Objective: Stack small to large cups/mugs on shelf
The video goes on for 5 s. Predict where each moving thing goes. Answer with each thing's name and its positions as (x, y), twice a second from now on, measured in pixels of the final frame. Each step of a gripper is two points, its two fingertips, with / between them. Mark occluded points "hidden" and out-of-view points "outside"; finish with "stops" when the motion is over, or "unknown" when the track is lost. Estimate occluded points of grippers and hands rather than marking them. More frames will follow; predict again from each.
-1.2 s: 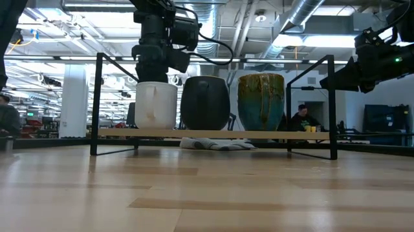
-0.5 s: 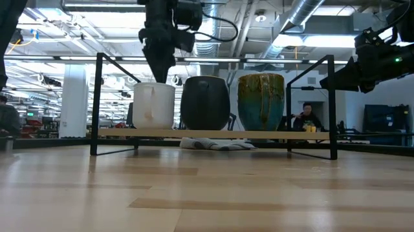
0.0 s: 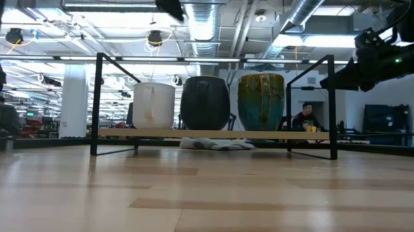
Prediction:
robot's left gripper: (182, 28)/(181, 22) outside outside (113, 32)/(107, 25) (113, 47)/(108, 39) (116, 59)/(114, 52) (116, 65)/(114, 59) (117, 70)/(115, 64) stops
robot's right gripper: (320, 84)/(322, 87) (325, 56)/(327, 60) (325, 54)/(327, 54) (326, 49)/(325, 54) (319, 48)/(318, 53) (316, 58)/(315, 63) (315, 66)/(315, 71) (315, 69)/(314, 74) (314, 73)/(313, 78) stops

